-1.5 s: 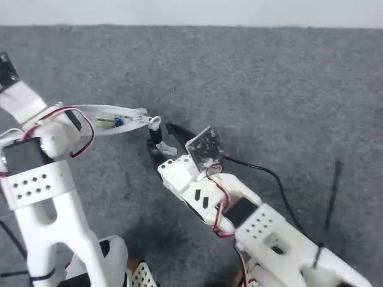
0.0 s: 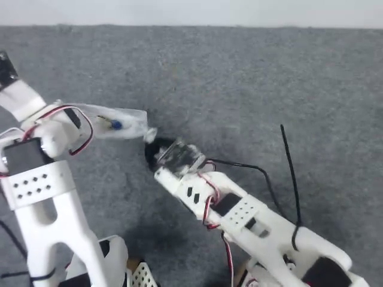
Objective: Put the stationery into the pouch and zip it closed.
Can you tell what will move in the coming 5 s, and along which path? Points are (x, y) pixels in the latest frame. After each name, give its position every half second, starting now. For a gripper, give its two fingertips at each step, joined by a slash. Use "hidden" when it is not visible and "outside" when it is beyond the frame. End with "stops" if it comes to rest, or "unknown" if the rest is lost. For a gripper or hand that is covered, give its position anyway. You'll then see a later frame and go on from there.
translucent mesh zipper pouch: (104, 121) (131, 121) (157, 120) (172, 123) (183, 127) (190, 126) (195, 125) (199, 123) (197, 120) (191, 115) (188, 113)
blue ballpoint pen: (112, 123) hidden hidden hidden (187, 114) (188, 112) (189, 111) (190, 111) (190, 109) hidden hidden
cream pen: (105, 122) hidden hidden hidden (183, 117) (185, 115) (185, 114) (186, 114) (184, 114) hidden hidden
left gripper: (62, 109)/(66, 108) (99, 107)/(119, 108) (136, 105)/(171, 108) (124, 111)/(167, 116) (101, 119)/(148, 125) (113, 133)/(155, 151) (137, 132)/(174, 157) (163, 132)/(187, 155) (184, 135)/(191, 148) (179, 131)/(185, 137) (175, 130)/(182, 136)
right gripper: (147, 142)/(151, 138) (143, 156)/(148, 152) (140, 170)/(144, 165) (149, 168)/(154, 163) (161, 163)/(167, 157) (171, 156)/(177, 150) (181, 153)/(187, 147) (185, 153)/(190, 147) (188, 148)/(193, 142) (198, 124)/(203, 119) (205, 113)/(211, 108)

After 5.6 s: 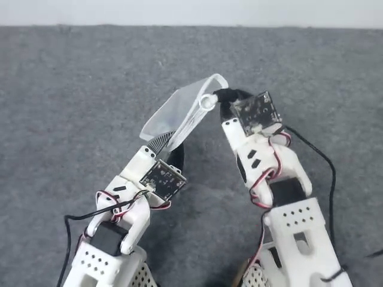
translucent mesh zipper pouch: (183, 111) (183, 114) (182, 116) (182, 117) (182, 117) (182, 117) (180, 117) (178, 117) (175, 117) (174, 118) (176, 122)
blue ballpoint pen: hidden hidden hidden (175, 111) (175, 111) (175, 111) (172, 111) (168, 111) (164, 111) stops
cream pen: hidden hidden hidden (171, 115) (171, 115) (171, 115) (167, 115) (163, 116) (159, 116) stops
cream and white marker: hidden hidden hidden (168, 118) (168, 118) (168, 118) (164, 119) (161, 120) (157, 120) stops
green and white glue stick: hidden hidden hidden (161, 125) (161, 125) (161, 125) (157, 126) (153, 127) (149, 127) stops
left gripper: (176, 131)/(182, 137) (176, 133)/(182, 139) (176, 135)/(181, 140) (176, 136)/(181, 141) (176, 136)/(181, 141) (176, 136)/(181, 141) (176, 137)/(182, 142) (177, 137)/(182, 142) (177, 138)/(183, 143) (178, 138)/(183, 143) (173, 138)/(191, 150)
right gripper: (222, 97)/(228, 90) (239, 93)/(245, 87) (257, 89)/(262, 83) (253, 97)/(257, 92) (226, 119)/(233, 110) (213, 134)/(227, 115) (221, 120)/(233, 106) (230, 107)/(238, 97) (238, 93)/(244, 88) (242, 95)/(248, 91) (247, 104)/(252, 99)

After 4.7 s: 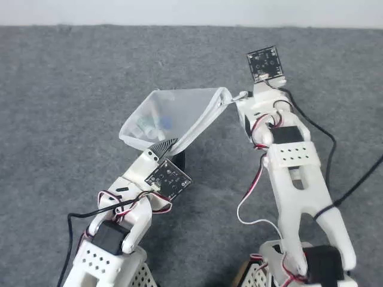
translucent mesh zipper pouch: (174, 119) (178, 123) (175, 121) (183, 139) (187, 146) stops
blue ballpoint pen: (162, 112) (165, 114) (162, 113) (179, 122) (186, 126) stops
cream pen: (157, 116) (159, 117) (156, 117) (170, 129) (175, 134) stops
cream and white marker: (156, 121) (157, 121) (154, 120) (165, 132) (169, 136) stops
green and white glue stick: (147, 127) (149, 129) (147, 126) (153, 134) (156, 137) stops
white eraser with barcode: (136, 131) (139, 132) (137, 132) (143, 137) (145, 139) stops
left gripper: (178, 138)/(183, 143) (170, 138)/(197, 154) (154, 132)/(197, 144) (142, 128)/(186, 136) (137, 122)/(168, 126) (136, 113)/(144, 115) (132, 113)/(136, 113) (133, 116)/(147, 116) (129, 122)/(157, 122) (124, 138)/(149, 139) (120, 160)/(136, 163)
right gripper: (244, 96)/(250, 91) (248, 109)/(254, 105) (236, 105)/(242, 100) (233, 111)/(259, 100) (231, 111)/(255, 102) (230, 109)/(238, 106) (233, 110)/(237, 109) (231, 124)/(235, 123) (230, 149)/(234, 148) (231, 170)/(235, 168) (231, 186)/(236, 184)

